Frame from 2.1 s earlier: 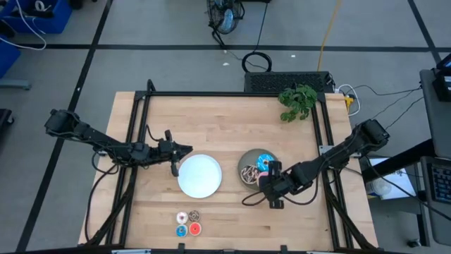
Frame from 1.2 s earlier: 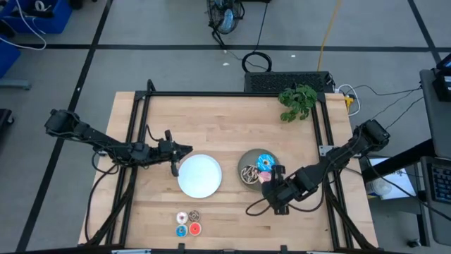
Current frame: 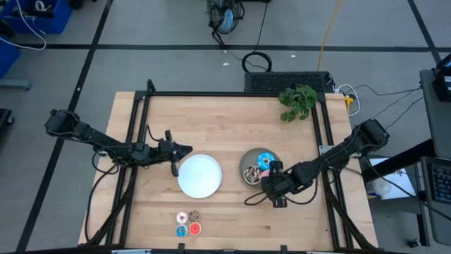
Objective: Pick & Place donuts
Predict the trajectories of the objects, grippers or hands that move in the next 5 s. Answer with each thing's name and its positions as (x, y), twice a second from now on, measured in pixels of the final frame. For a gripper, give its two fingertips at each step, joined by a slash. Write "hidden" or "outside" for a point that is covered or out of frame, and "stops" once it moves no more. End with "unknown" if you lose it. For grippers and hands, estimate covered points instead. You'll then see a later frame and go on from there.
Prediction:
robot's right gripper: (268, 189)/(268, 184) (269, 189)/(268, 186) (269, 191)/(268, 184) (268, 185)/(268, 183) (269, 183)/(269, 183) (274, 180)/(274, 180) (273, 182)/(273, 182) (271, 186)/(270, 178) (263, 192)/(262, 181) (292, 176)/(291, 176) (304, 173)/(304, 173)

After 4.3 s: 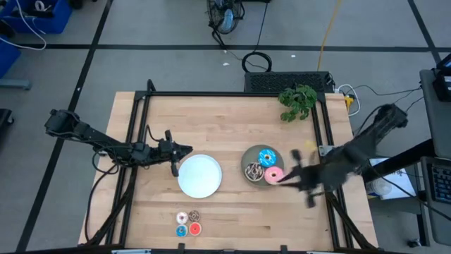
robot's left gripper: (194, 148)/(194, 150) (194, 148)/(194, 150) (192, 142)/(193, 144) (192, 139)/(193, 141) (191, 134)/(192, 136) (194, 136)/(194, 138) (196, 163)/(197, 165) (188, 213)/(188, 215) (181, 231)/(183, 242) (182, 234)/(182, 245) (182, 231)/(182, 241)
robot's right gripper: (278, 186)/(277, 183) (299, 173)/(299, 173) (296, 175)/(296, 175) (290, 163)/(290, 163) stops

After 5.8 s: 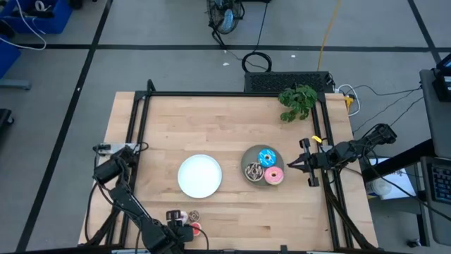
robot's left gripper: (182, 231)/(182, 241) (180, 236)/(180, 237) (185, 235)/(185, 236) (203, 180)/(203, 180) (208, 172)/(208, 173) (205, 171)/(205, 172) (205, 169)/(205, 178) (206, 168)/(206, 176) (208, 175)/(208, 178) (208, 171)/(206, 186) (205, 174)/(205, 180)

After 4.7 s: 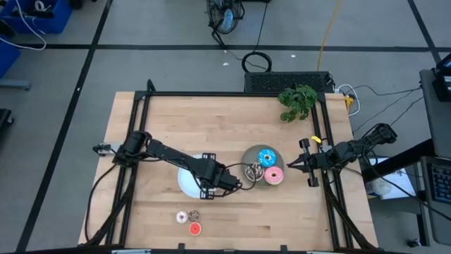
robot's left gripper: (208, 173)/(208, 180) (203, 174)/(202, 183) (204, 177)/(203, 189) (206, 181)/(206, 193) (207, 176)/(207, 188) (208, 176)/(209, 187) (206, 179)/(206, 191) (189, 195)/(192, 208) (177, 220)/(178, 233) (182, 217)/(182, 229) (178, 216)/(180, 227)
robot's right gripper: (287, 166)/(287, 165) (280, 168)/(280, 168) (255, 174)/(255, 174) (238, 172)/(238, 172) (218, 173)/(218, 173) (210, 175)/(210, 175) (228, 172)/(228, 172) (271, 169)/(271, 169) (278, 167)/(278, 167) stops

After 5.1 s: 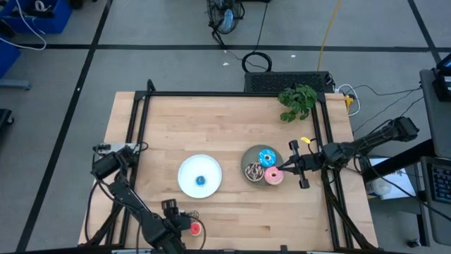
robot's left gripper: (177, 215)/(179, 227) (181, 217)/(183, 229) (182, 216)/(184, 228) (184, 219)/(185, 231) (183, 220)/(184, 229) (182, 221)/(184, 231) (181, 221)/(183, 230) (181, 225)/(182, 229) (183, 219)/(183, 220) (200, 182)/(200, 183) (208, 170)/(208, 171)

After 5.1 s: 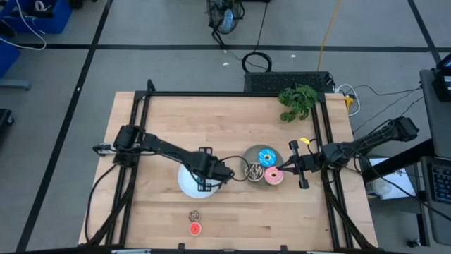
robot's left gripper: (207, 168)/(207, 169) (209, 167)/(209, 175) (210, 166)/(210, 177) (201, 192)/(201, 201) (211, 230)/(210, 238) (203, 225)/(203, 232) (197, 231)/(198, 242) stops

